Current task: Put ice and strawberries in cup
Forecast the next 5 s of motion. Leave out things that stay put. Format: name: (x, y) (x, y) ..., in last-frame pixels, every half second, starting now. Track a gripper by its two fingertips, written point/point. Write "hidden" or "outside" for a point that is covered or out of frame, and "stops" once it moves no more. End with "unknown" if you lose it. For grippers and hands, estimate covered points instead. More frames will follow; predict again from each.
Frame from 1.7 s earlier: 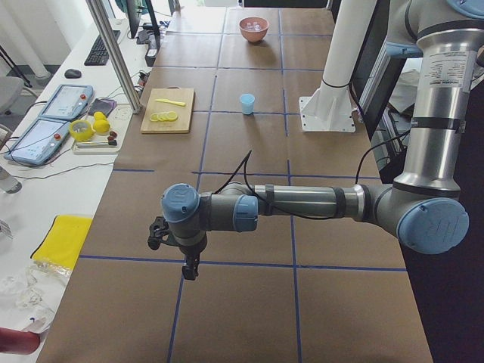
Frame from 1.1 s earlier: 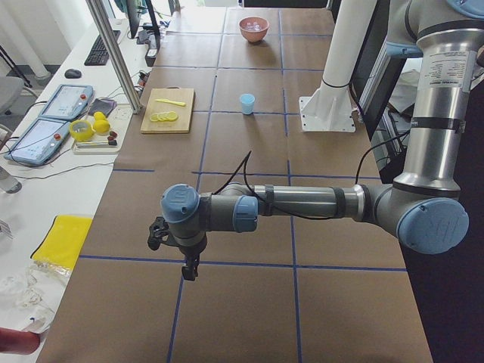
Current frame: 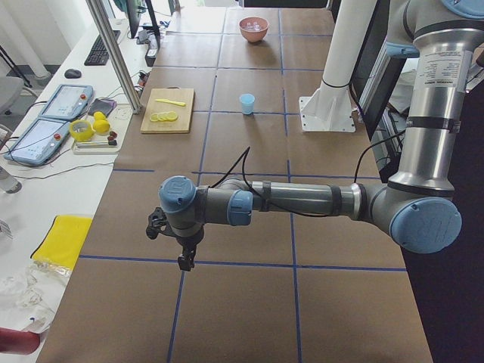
robot's right gripper: outside (236, 3)/outside (238, 10)/(238, 5) (242, 18)/(242, 12) (245, 23)/(244, 18) (247, 25)/(246, 20) (250, 26)/(249, 21) stops

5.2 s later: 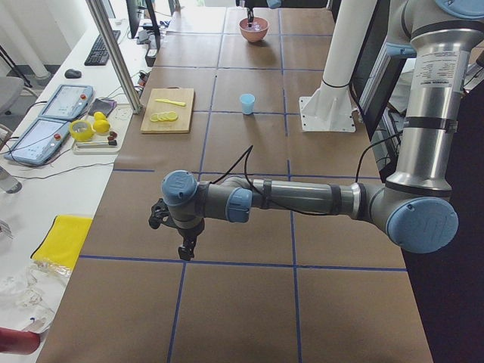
clear ice cube: (250, 27) (245, 23) (237, 19) (228, 16) (237, 50) (243, 77) (245, 94) hidden hidden hidden hidden
robot's right gripper: (250, 26)/(249, 24) (247, 20)/(247, 19) (234, 12)/(234, 10) (226, 24)/(225, 22) (235, 55)/(234, 53) (244, 76)/(244, 74) (243, 92)/(243, 90) (244, 95)/(244, 93) (245, 96)/(245, 93) (245, 97)/(245, 87) (239, 85)/(240, 75)

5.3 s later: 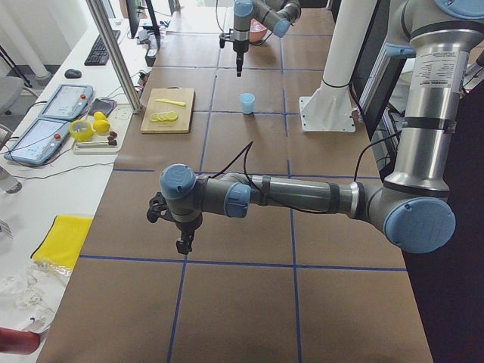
robot's left gripper: (189, 249)/(199, 224) (188, 247)/(198, 222) (188, 244)/(198, 219) (188, 239)/(199, 214) (190, 237)/(200, 212) stops
robot's right gripper: (236, 64)/(236, 55) (238, 39)/(237, 31) (247, 27)/(244, 19) (254, 23)/(252, 16) (255, 21)/(254, 15) (256, 23)/(255, 18) (257, 24)/(256, 19) (257, 24)/(256, 20) (258, 26)/(257, 22) stops

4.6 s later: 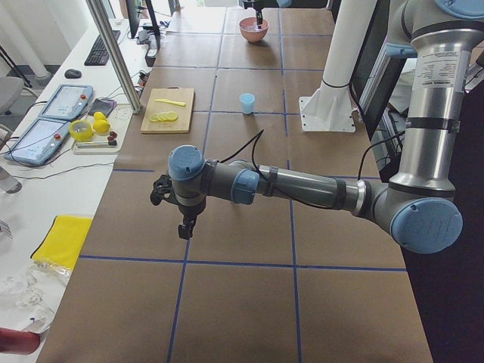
clear ice cube: (259, 30) (259, 30) (259, 30) (259, 30) (259, 30) (259, 30) (259, 29) (259, 29) (255, 26) (246, 25) (236, 33)
robot's right gripper: (259, 28)/(258, 24) (260, 28)/(258, 24) (259, 28)/(258, 24) (259, 28)/(258, 24) (259, 28)/(258, 24) (260, 28)/(258, 24) (259, 28)/(258, 25) (259, 28)/(259, 26) (258, 25)/(257, 23) (246, 23)/(245, 21) (234, 32)/(234, 30)

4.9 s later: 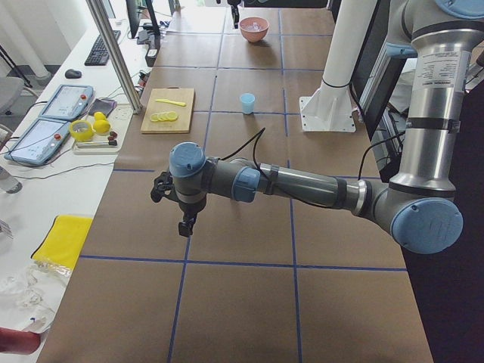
clear ice cube: (236, 29) (235, 52) (240, 73) (244, 90) hidden hidden hidden hidden hidden hidden hidden
robot's right gripper: (235, 29)/(234, 27) (234, 52)/(234, 50) (237, 79)/(237, 76) (243, 90)/(243, 87) (245, 93)/(245, 90) (245, 95)/(245, 90) (244, 94)/(243, 83) (243, 69)/(243, 59) (246, 45)/(245, 35) (248, 29)/(245, 20) (252, 22)/(248, 14)

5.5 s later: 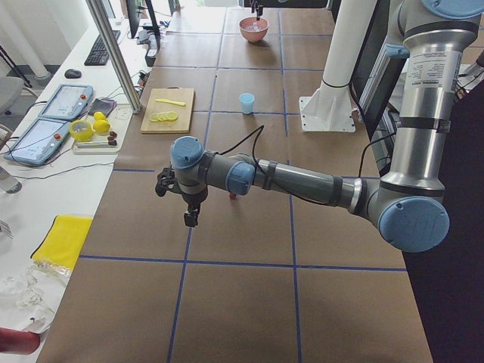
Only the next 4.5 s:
clear ice cube: (257, 28) (257, 28) (257, 28) (257, 28) (257, 28) (257, 28) (252, 24) (247, 31) (244, 50) (240, 68)
robot's right gripper: (258, 19)/(253, 12) (257, 21)/(253, 15) (256, 23)/(253, 18) (257, 26)/(254, 21) (257, 26)/(254, 22) (257, 26)/(254, 22) (255, 23)/(253, 22) (240, 18)/(239, 16) (236, 41)/(235, 39) (242, 75)/(241, 73)

